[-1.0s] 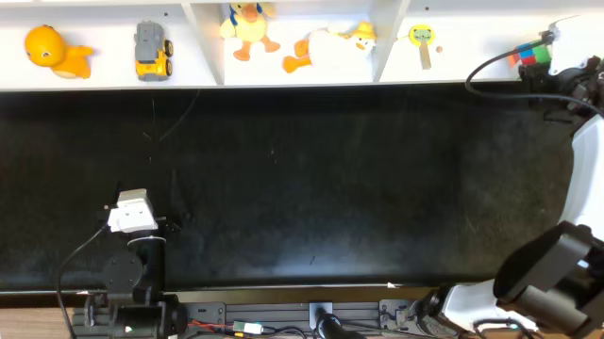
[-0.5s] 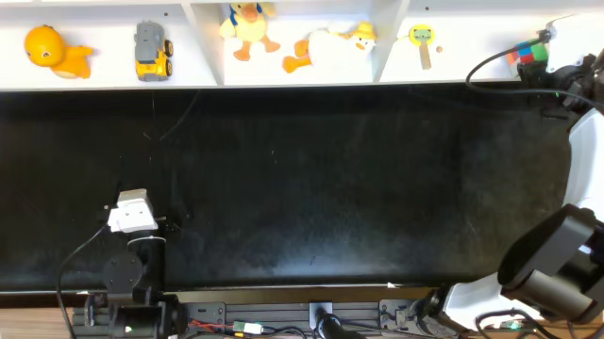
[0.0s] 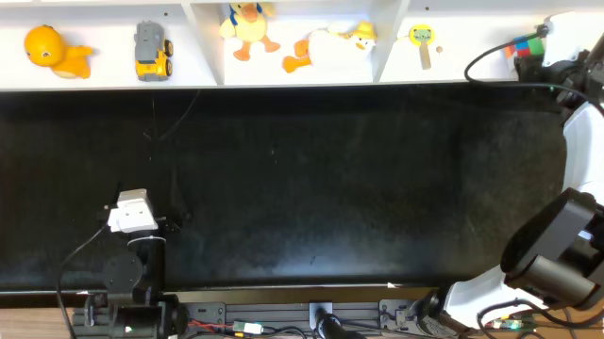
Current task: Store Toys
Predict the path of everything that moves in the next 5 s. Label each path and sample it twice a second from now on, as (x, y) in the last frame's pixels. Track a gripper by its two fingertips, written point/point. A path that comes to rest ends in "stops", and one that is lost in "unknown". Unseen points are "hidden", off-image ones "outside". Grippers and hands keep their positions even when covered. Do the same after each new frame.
Rubik's cube: (524, 53) (526, 42) (520, 40) (516, 41) stops
robot's right gripper: (521, 61)/(546, 55) (522, 51)/(547, 45) (518, 48)/(542, 43) (511, 52)/(535, 47) (512, 52)/(538, 47) (501, 58)/(549, 50) (496, 78)/(547, 70) (439, 110)/(486, 93) (388, 127)/(432, 104) (396, 150)/(446, 135) (412, 148)/(465, 147)

